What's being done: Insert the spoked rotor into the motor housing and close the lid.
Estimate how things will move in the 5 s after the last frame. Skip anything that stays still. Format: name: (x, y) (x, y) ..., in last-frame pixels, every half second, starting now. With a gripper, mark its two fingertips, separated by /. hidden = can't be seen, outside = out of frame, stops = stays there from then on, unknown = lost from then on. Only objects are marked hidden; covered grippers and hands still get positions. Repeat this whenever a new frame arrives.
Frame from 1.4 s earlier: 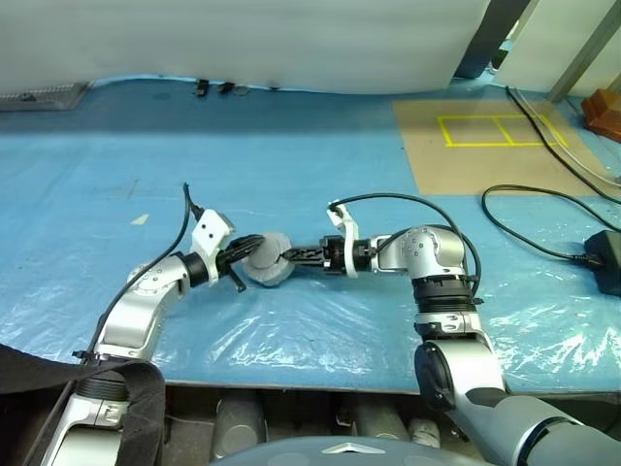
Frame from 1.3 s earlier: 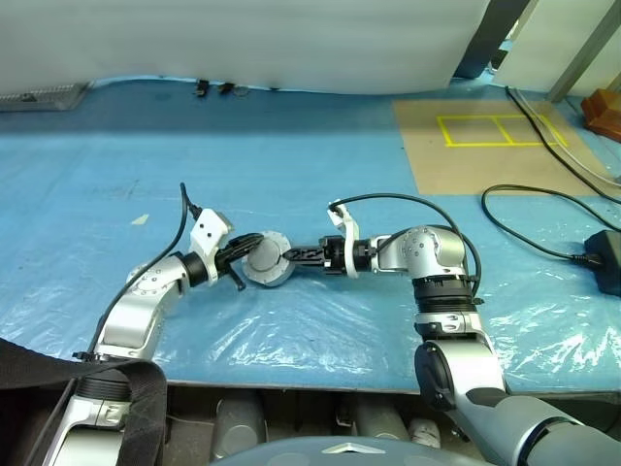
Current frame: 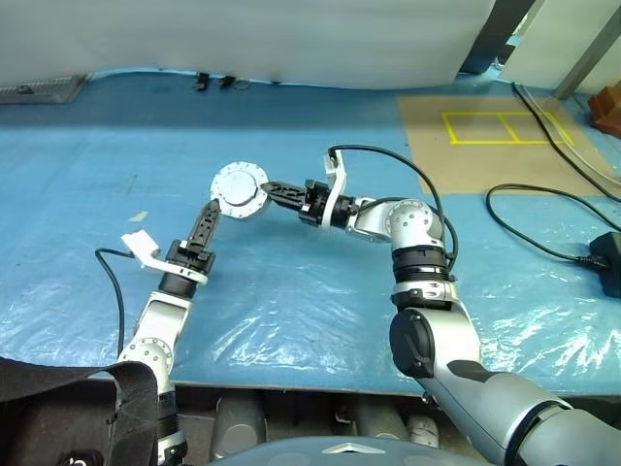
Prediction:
round silver motor housing with lid: (240, 190) (228, 199) (226, 202) (229, 204) (176, 203) (143, 219) (134, 225) stops
left gripper: (215, 200)/(217, 223) (218, 192)/(220, 210) (220, 190)/(222, 206) (220, 198)/(222, 213) (169, 195)/(174, 211) (136, 206)/(142, 224) (95, 220)/(118, 249) (144, 188)/(114, 202) (194, 196)/(154, 194) (239, 217)/(204, 200) (256, 225)/(222, 203)
right gripper: (261, 186)/(264, 198) (251, 194)/(254, 205) (247, 190)/(251, 203) (244, 156)/(254, 172) (252, 120)/(271, 129) (240, 124)/(262, 130) (236, 138)/(260, 137) (270, 192)/(291, 175) (286, 218)/(305, 193) (296, 235)/(313, 206) (297, 242)/(313, 211)

